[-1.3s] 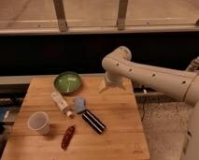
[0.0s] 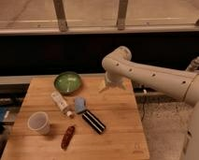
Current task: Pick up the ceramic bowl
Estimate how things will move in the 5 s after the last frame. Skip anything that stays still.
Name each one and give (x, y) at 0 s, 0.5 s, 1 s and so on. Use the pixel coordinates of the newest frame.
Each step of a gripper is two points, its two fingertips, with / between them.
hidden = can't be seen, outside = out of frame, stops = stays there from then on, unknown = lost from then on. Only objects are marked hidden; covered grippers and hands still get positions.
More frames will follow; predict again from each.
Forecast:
robot's right gripper: (100, 92)/(121, 89) (100, 92)/(121, 89) (100, 91)/(121, 87) (93, 80)/(112, 75) (77, 74)/(95, 68) (74, 73)/(92, 67) (72, 77)/(90, 71) (72, 83)/(88, 79) (69, 89)/(85, 85) (73, 90)/(81, 88) (76, 86)/(77, 85)

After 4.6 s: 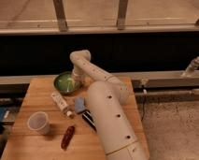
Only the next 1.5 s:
green ceramic bowl: (68, 83) (67, 78) (67, 74) (67, 71)
robot's right gripper: (74, 89)/(80, 88) (76, 84)/(77, 84) (77, 74)/(78, 74) (78, 65)/(79, 65)

